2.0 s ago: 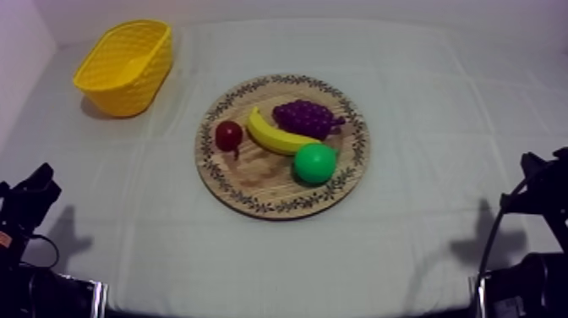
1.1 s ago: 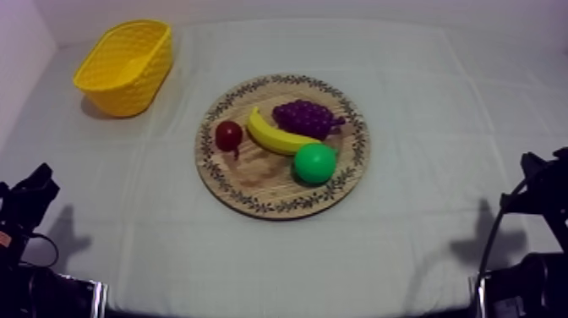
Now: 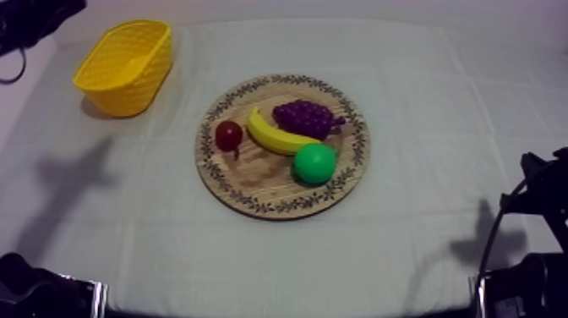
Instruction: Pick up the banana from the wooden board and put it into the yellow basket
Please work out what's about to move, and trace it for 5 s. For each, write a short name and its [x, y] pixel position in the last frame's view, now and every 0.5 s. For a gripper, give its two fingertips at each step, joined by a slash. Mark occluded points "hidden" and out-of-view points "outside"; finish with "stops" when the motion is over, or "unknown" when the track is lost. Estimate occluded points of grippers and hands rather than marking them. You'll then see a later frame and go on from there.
robot's left gripper: [76, 11]/[76, 11] outside [241, 55]/[241, 55] [235, 97]/[235, 97] [254, 108]/[254, 108] [259, 105]/[259, 105] [273, 128]/[273, 128] [271, 130]/[272, 129] [260, 128]/[264, 122] [256, 127]/[272, 111] [246, 147]/[283, 109]

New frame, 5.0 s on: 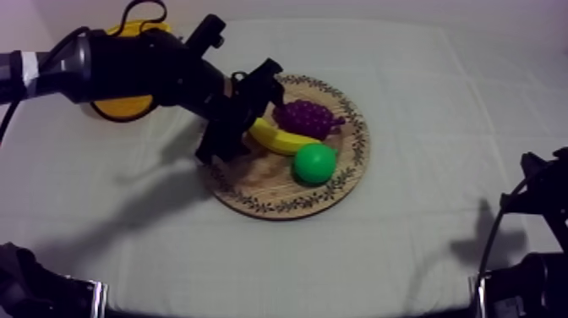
yellow banana: [279, 138] [279, 138] [279, 138] [279, 138] [281, 139] [282, 136] [279, 129] [277, 121] [257, 78] [178, 23] [116, 23]
robot's left gripper: [246, 147]/[283, 109] [249, 146]/[287, 110] [250, 148]/[286, 115] [256, 153]/[291, 123] [259, 156]/[290, 131] [266, 153]/[285, 137] [264, 153]/[281, 140] [258, 134]/[275, 120] [239, 91]/[256, 74] [163, 42]/[176, 22] [105, 40]/[116, 21]

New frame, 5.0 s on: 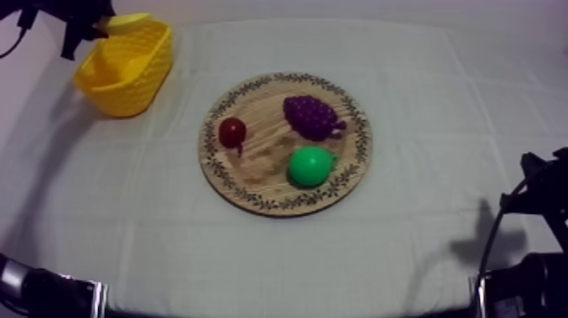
yellow banana: [116, 23] [122, 34] [122, 48] [121, 64] [121, 72] stops
robot's left gripper: [105, 40]/[116, 21] [112, 47]/[121, 29] [116, 63]/[125, 46] [116, 74]/[127, 55] [116, 77]/[129, 53] [110, 58]/[119, 43] [94, 27]/[104, 14] [51, 10]/[60, 0] [11, 60]/[15, 56] [28, 118]/[29, 117] [52, 157]/[52, 157]

